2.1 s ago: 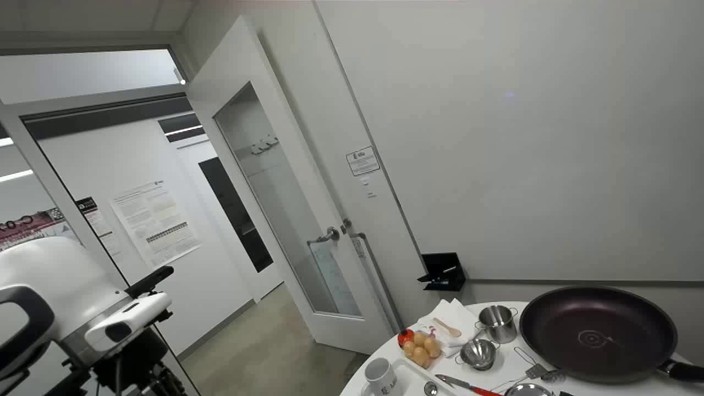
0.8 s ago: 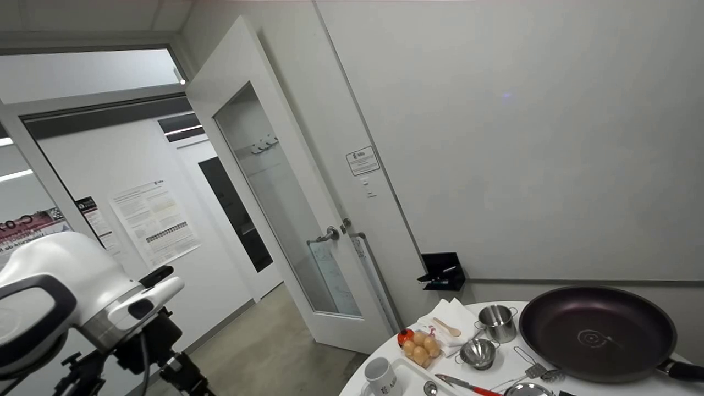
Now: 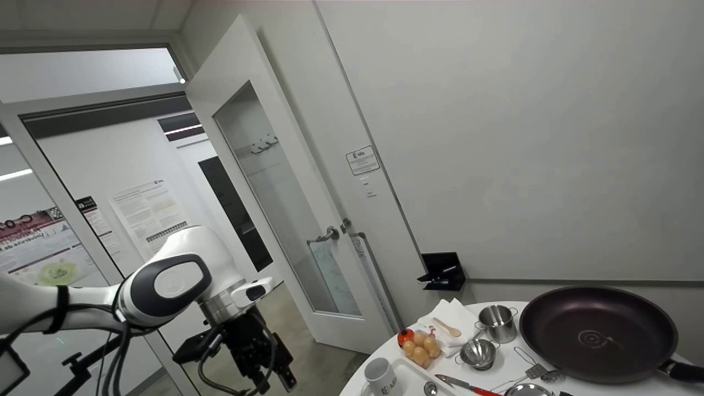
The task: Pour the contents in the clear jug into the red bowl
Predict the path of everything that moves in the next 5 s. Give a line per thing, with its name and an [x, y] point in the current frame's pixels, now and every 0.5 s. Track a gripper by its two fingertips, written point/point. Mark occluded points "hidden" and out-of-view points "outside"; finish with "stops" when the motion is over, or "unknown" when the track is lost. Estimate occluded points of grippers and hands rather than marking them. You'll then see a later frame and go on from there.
gripper: [295, 388]/[270, 391] [292, 394]/outside outside outside [391, 383]/outside [397, 376]/[370, 391] [404, 367]/[375, 382] [395, 369]/[363, 384] [400, 375]/[368, 390] [403, 377]/outside [393, 376]/[363, 395]

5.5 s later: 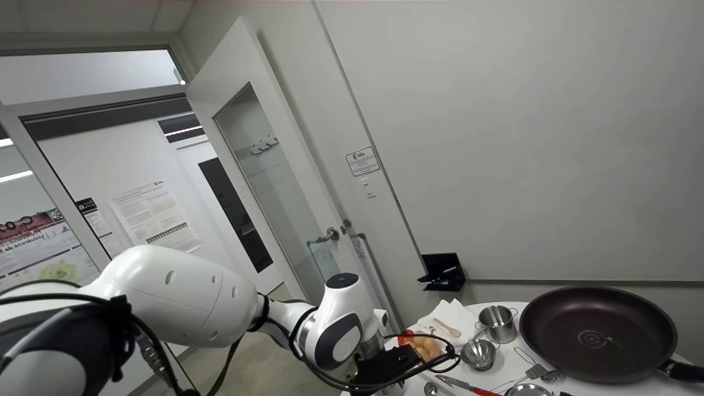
clear plastic jug: hidden hidden hidden hidden hidden hidden hidden [415, 392] [389, 379] [363, 374] [341, 381]
gripper: [401, 386]/outside [416, 384]/outside [435, 374]/outside [438, 383]/outside [437, 391]/outside outside outside [407, 383]/[400, 389] [379, 360]/[372, 366] [352, 352]/[345, 358] [332, 356]/[325, 362]

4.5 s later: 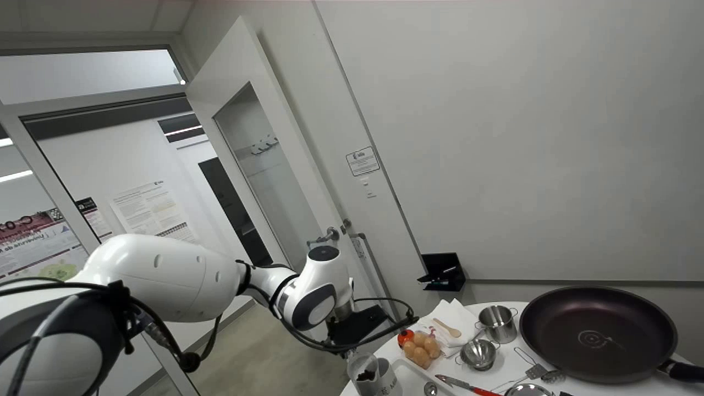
clear plastic jug: [364, 374] [342, 380] hidden hidden hidden hidden hidden hidden hidden hidden hidden
gripper: [353, 352]/[347, 358] [333, 356]/[326, 362] [317, 355]/[309, 360] [323, 347]/[314, 350] [316, 342]/[307, 345] [305, 339]/[296, 342] [302, 332]/[292, 336] [300, 328]/[290, 332] [300, 326]/[291, 329] stops

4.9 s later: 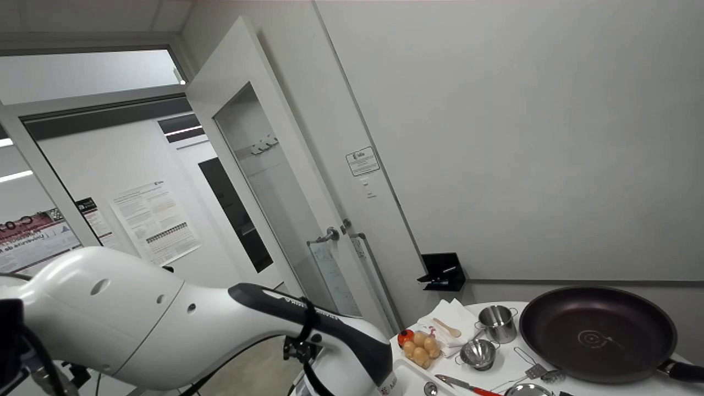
gripper: [300, 321]/[290, 324] [299, 318]/[289, 321] [300, 315]/[290, 318] [298, 314]/[289, 317] [299, 314]/[289, 317] [296, 309]/[286, 313] [294, 307]/[284, 311] [298, 311]/[288, 315] [309, 323]/[300, 326] [323, 337]/[314, 340] [343, 345]/[334, 349]

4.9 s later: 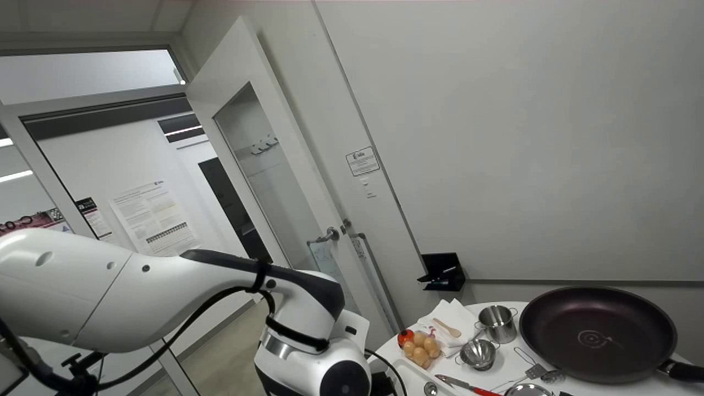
gripper: [337, 343]/[328, 347] [362, 353]/[353, 358] [373, 364]/[366, 371] [384, 380]/[376, 387] [404, 388]/[396, 395] [407, 393]/outside [398, 389]/[389, 395] [400, 391]/outside [400, 389]/[391, 395] [397, 388]/[388, 394] outside

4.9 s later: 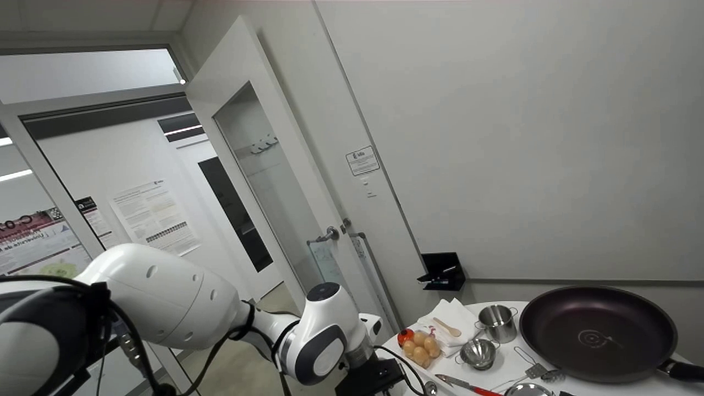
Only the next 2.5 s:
gripper: outside outside outside [391, 378]/[362, 394] [367, 335]/[340, 353] [371, 328]/[343, 348]

